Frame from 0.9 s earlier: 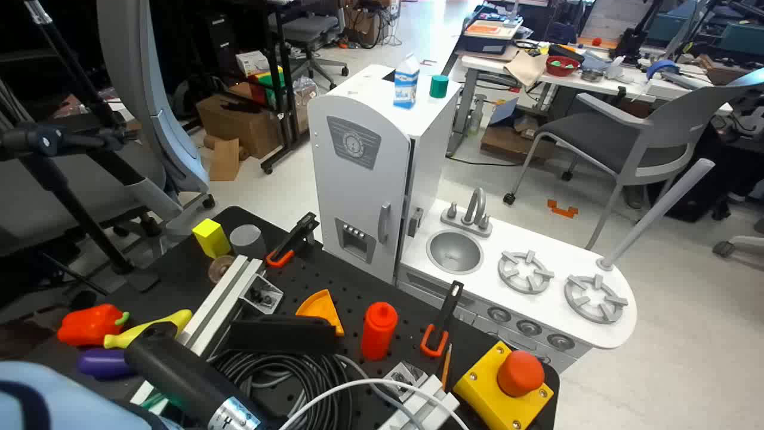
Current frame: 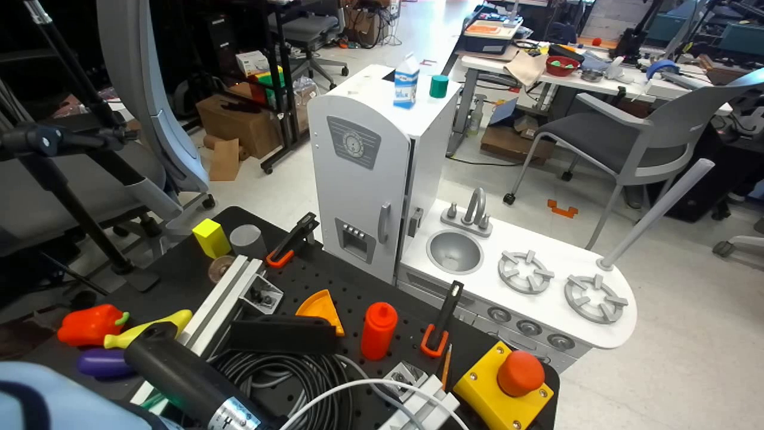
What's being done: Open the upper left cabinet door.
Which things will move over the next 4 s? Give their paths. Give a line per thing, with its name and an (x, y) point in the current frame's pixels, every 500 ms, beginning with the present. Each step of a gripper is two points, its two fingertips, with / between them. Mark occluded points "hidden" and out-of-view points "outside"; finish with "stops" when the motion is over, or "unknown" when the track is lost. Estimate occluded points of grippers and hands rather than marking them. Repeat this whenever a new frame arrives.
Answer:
white toy fridge door: (359, 185) (359, 185) (359, 185) (359, 185) (359, 185) (359, 185) (359, 185) (355, 186) (321, 186)
gripper: outside (517, 76)/(450, 52) (489, 125)/(441, 101) (473, 148)/(434, 124) (458, 147)/(423, 127) (447, 145)/(414, 126) (432, 143)/(401, 127) (408, 148)/(377, 133) (384, 180)/(348, 164)

